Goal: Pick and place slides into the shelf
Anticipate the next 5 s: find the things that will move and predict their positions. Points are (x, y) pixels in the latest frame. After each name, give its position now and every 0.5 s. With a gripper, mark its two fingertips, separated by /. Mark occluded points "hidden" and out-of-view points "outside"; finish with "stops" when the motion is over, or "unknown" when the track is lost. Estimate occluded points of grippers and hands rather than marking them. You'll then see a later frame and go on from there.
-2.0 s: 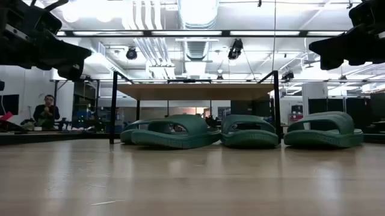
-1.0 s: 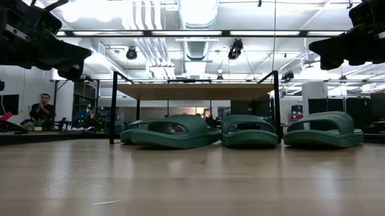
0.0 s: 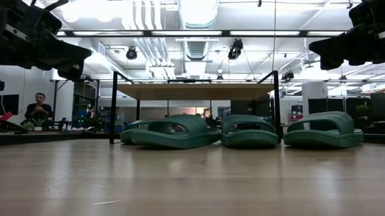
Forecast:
robot's left gripper: (87, 58)/(87, 58) (87, 58)/(87, 58) (87, 58)/(87, 58) (87, 58)/(87, 58) (87, 58)/(87, 58) (87, 58)/(87, 58) (87, 58)/(87, 58) (87, 58)/(87, 58) (87, 58)/(87, 58) (93, 38)/(93, 38) (91, 2)/outside
robot's right gripper: (310, 48)/(310, 48) (310, 48)/(310, 48) (310, 48)/(310, 48) (310, 48)/(310, 48) (310, 48)/(310, 48) (310, 48)/(310, 48) (310, 48)/(310, 48) (310, 48)/(310, 48) (310, 48)/(310, 48) (312, 13)/(312, 13) outside

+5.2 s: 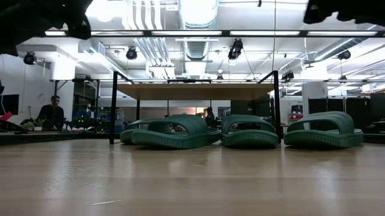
green slide sandal: (324, 131) (324, 131) (324, 131) (324, 131) (324, 131) (323, 131) (323, 131) (325, 131) (325, 125) (327, 107) (329, 89)
robot's left gripper: outside outside (109, 3)/outside outside (110, 0)/outside (111, 1)/outside (111, 1)/outside (111, 1)/outside (111, 1)/outside (111, 1)/outside (113, 4)/outside
robot's right gripper: outside outside (316, 15)/(309, 20) (328, 92)/(327, 90) (315, 116)/(314, 109) (325, 127)/(322, 116) (329, 128)/(327, 119) (323, 122)/(323, 122) (322, 111)/(322, 111) (320, 89)/(320, 89) (321, 62)/(321, 62)

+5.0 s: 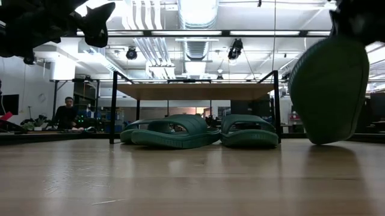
green slide sandal: (329, 89) (317, 66) (310, 57) (301, 47) (286, 34) (272, 21) (262, 11) (251, 7) (246, 14) (244, 22) (243, 30)
robot's right gripper: (321, 62)/(321, 62) (309, 37)/(309, 37) (303, 27)/(303, 26) (295, 11)/(295, 11) outside outside outside outside outside outside (245, 6)/(245, 6)

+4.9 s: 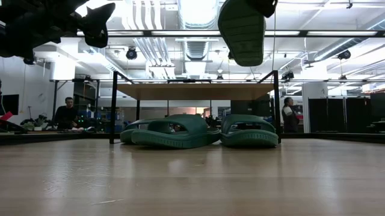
green slide sandal: (243, 29) (241, 30) (236, 29) (226, 29) (217, 28) (209, 28) (202, 30) (198, 34) (192, 37) (185, 39) (179, 41)
robot's right gripper: (246, 6)/(246, 6) (244, 5)/(244, 5) (241, 1)/(241, 1) (231, 0)/(231, 0) outside outside (203, 0)/(203, 0) (198, 15)/(198, 14) (196, 13)/(196, 13) (197, 16)/(197, 16) (181, 19)/(181, 19)

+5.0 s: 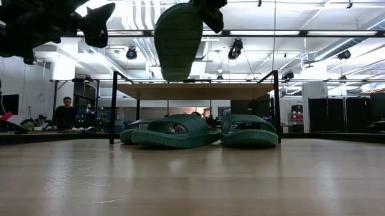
green slide sandal: (179, 41) (175, 40) (170, 40) (157, 46) (154, 48) (154, 51) (151, 56) (145, 59) (146, 63) (147, 67) (144, 68)
robot's left gripper: (113, 4)/outside (108, 10)/outside (86, 18)/(66, 5) (83, 19)/(63, 7) stops
robot's right gripper: (181, 19)/(181, 19) (182, 23)/(182, 22) (173, 14)/(173, 14) (160, 23)/(160, 23) (156, 35)/(156, 35) (161, 37)/(161, 37) (157, 37)/(157, 37) (152, 40)/(152, 40) (154, 43)/(154, 43) (152, 51)/(152, 51) (149, 50)/(149, 50)

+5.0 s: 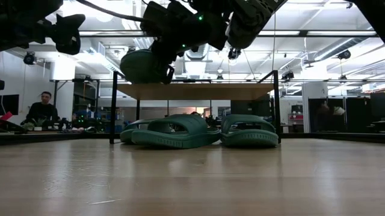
green slide sandal: (144, 68) (145, 70) (146, 69) (147, 67) (148, 64) (146, 58) (143, 55) (139, 68) (139, 72) stops
robot's right gripper: (149, 50)/(149, 50) (148, 54)/(148, 54) (148, 54)/(148, 54) (150, 47)/(150, 47) (151, 42)/(151, 42) (153, 36)/(153, 36) (148, 28)/(148, 27) (144, 52)/(144, 52) (141, 58)/(141, 58) (140, 60)/(140, 60) (141, 64)/(142, 60)

